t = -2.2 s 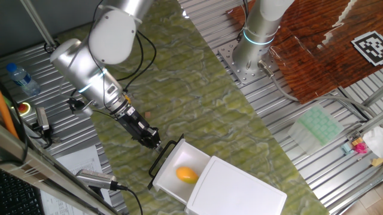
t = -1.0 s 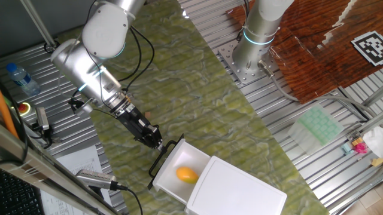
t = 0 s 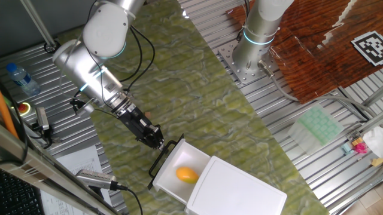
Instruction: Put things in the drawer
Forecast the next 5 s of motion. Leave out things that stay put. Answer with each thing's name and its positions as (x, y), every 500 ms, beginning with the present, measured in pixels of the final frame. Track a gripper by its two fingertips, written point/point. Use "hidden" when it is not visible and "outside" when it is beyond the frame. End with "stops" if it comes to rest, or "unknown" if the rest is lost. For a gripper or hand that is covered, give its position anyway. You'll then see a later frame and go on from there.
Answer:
white drawer with black handle: (195, 180) (198, 183) (199, 183) (200, 184) (200, 184) (200, 184) (201, 184) (203, 186) (205, 187) (214, 192) (219, 195)
orange mango: (187, 175) (190, 177) (191, 177) (192, 178) (193, 178) (193, 178) (193, 178) (194, 180) (197, 181) (203, 185) hidden
gripper: (168, 152)/(168, 152) (170, 151)/(170, 151) (170, 151)/(170, 151) (171, 151)/(171, 151) (170, 151)/(170, 151) (167, 149)/(167, 149) (166, 148)/(166, 148) (168, 152)/(168, 152) (173, 155)/(173, 155) (180, 160)/(180, 160) (186, 162)/(186, 162)

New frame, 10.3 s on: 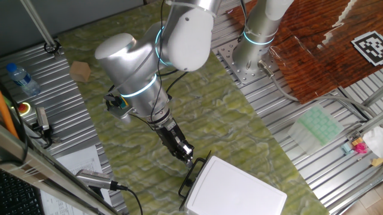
gripper: (191, 164)/(191, 164) (190, 164)/(190, 164) (175, 154)/(175, 154) (169, 150)/(169, 150) (169, 149)/(169, 149) (178, 155)/(178, 155) (183, 160)/(183, 160) (189, 164)/(189, 164) (191, 166)/(191, 166) (192, 166)/(192, 166) (186, 161)/(186, 161)

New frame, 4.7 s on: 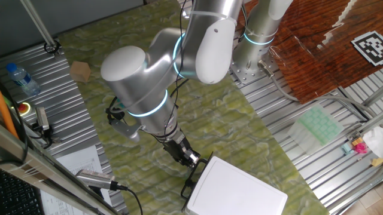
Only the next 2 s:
gripper: (192, 166)/(192, 166) (183, 158)/(183, 158) (167, 137)/(167, 137) (159, 124)/(159, 124) (158, 124)/(158, 124)

